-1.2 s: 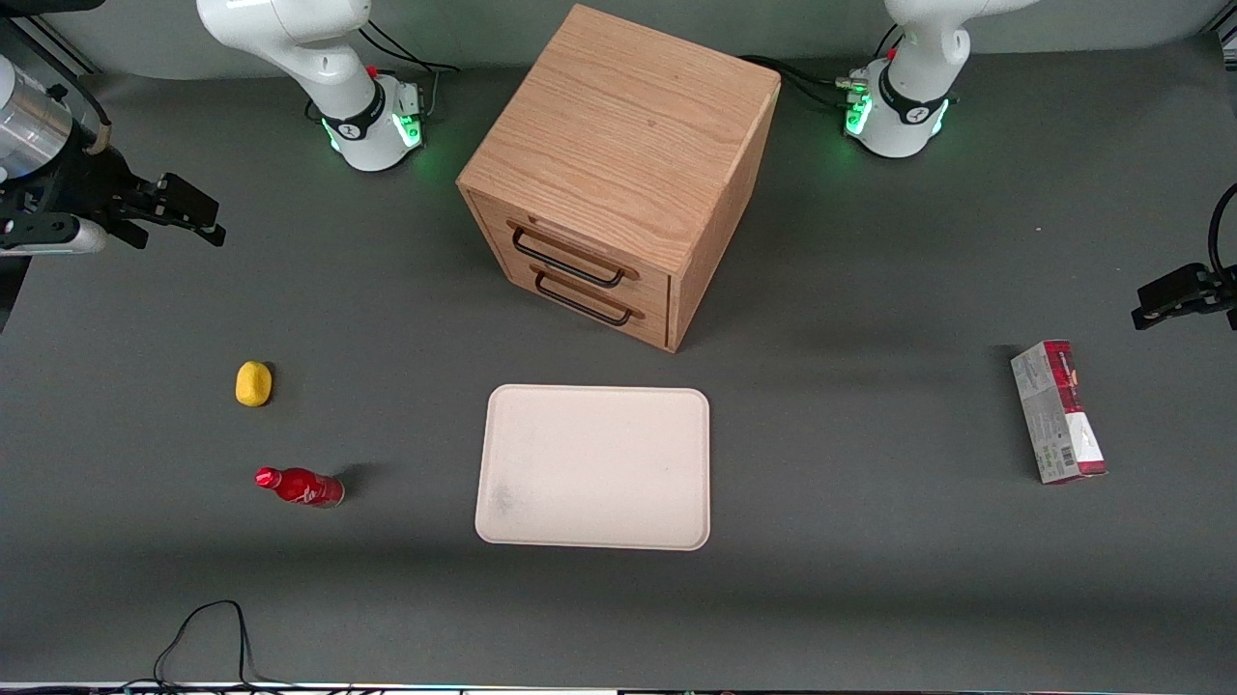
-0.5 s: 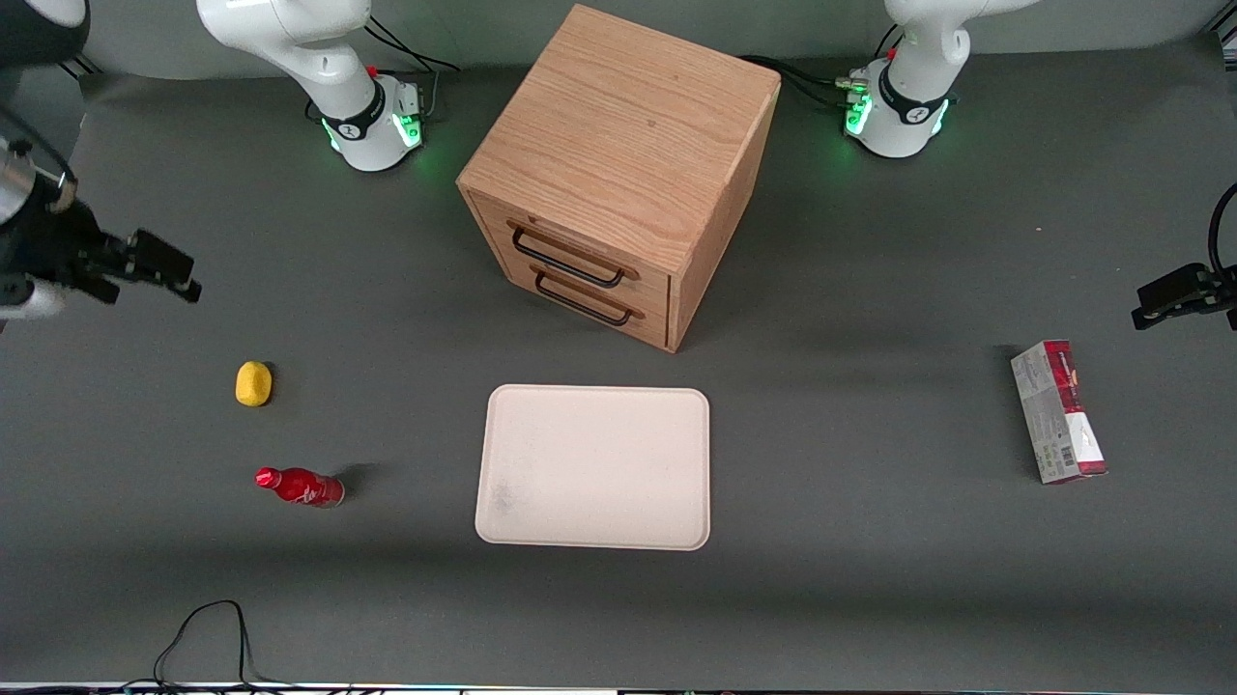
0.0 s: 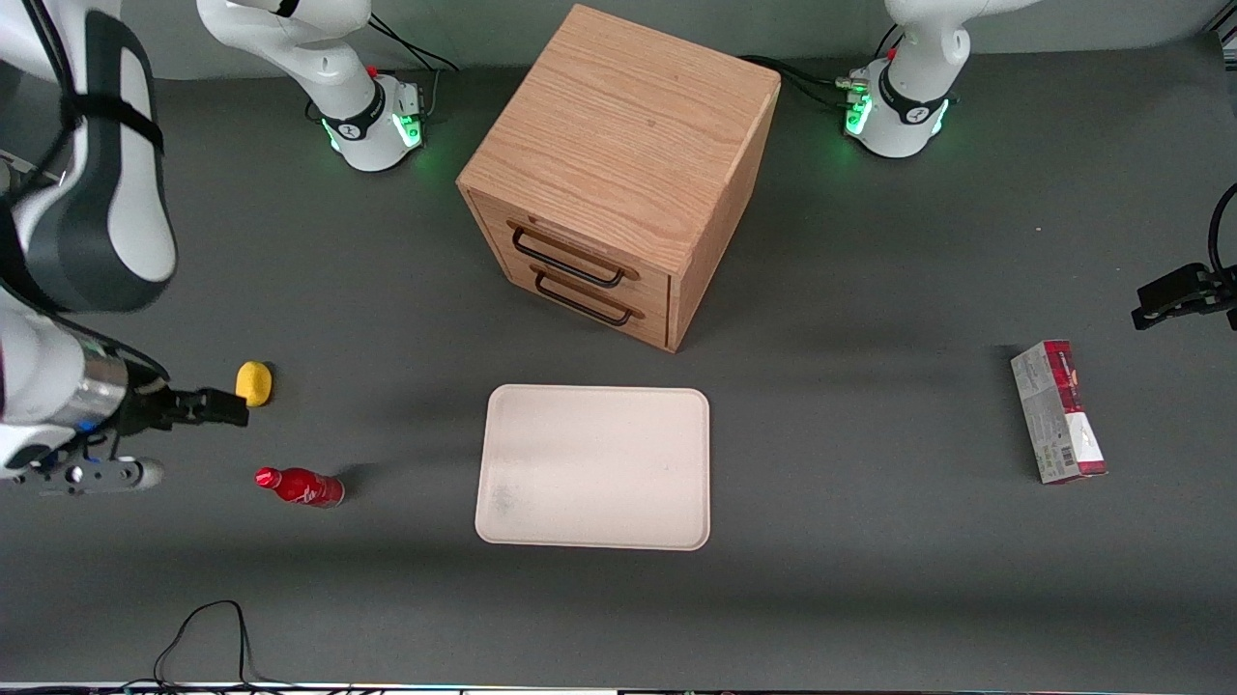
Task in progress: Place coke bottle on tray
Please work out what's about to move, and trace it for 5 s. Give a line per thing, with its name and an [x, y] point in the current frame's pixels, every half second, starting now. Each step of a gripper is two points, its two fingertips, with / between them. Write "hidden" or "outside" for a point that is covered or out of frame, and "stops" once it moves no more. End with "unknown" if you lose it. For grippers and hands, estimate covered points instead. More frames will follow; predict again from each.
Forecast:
red coke bottle: [303, 486] [303, 486] [303, 486] [303, 486] [303, 486] [298, 488] [306, 481] [359, 455] [413, 439] [481, 484] [517, 510]
gripper: [174, 422]/[244, 418] [206, 460]/[271, 457] [226, 479]/[287, 474] [236, 491]/[294, 486] [256, 485]/[306, 482] [272, 490]/[294, 488] [235, 464]/[261, 459] [254, 416]/[282, 407] [386, 426]/[415, 418] [456, 484]/[482, 477] [496, 504]/[519, 497]

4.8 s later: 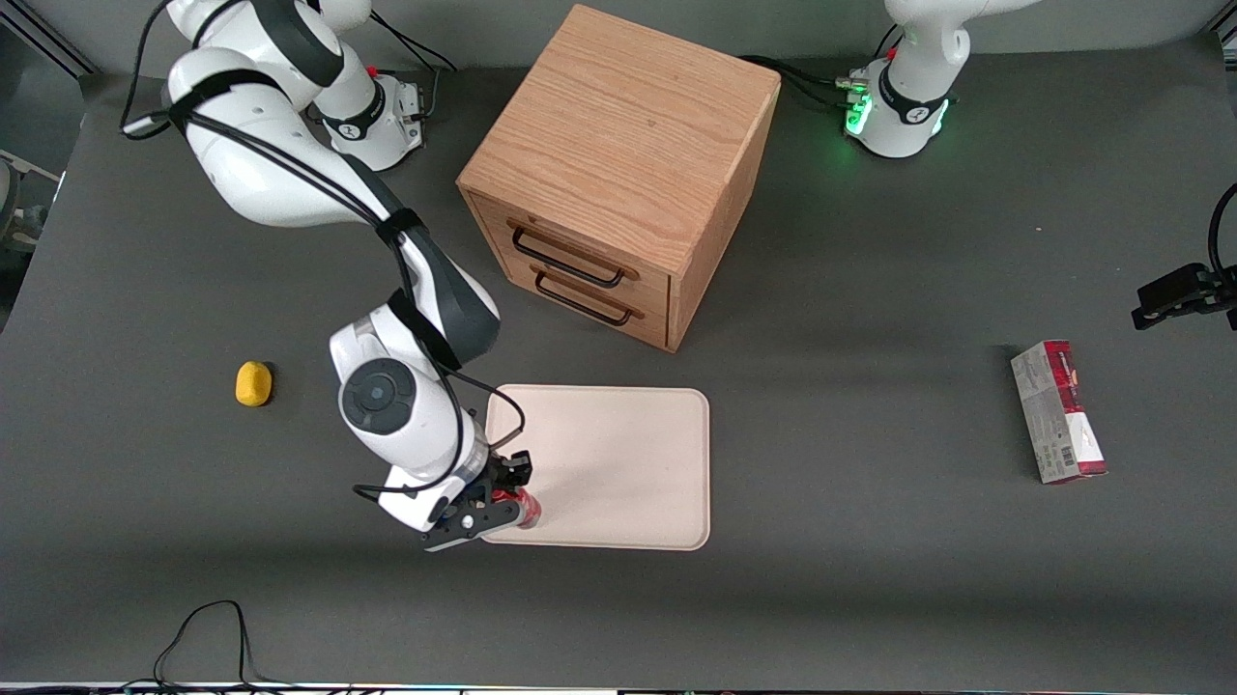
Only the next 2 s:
gripper: [493, 499]/[516, 492] [485, 508]/[521, 496] [455, 513]/[516, 496] [310, 419]/[385, 409] [159, 290]/[232, 290]

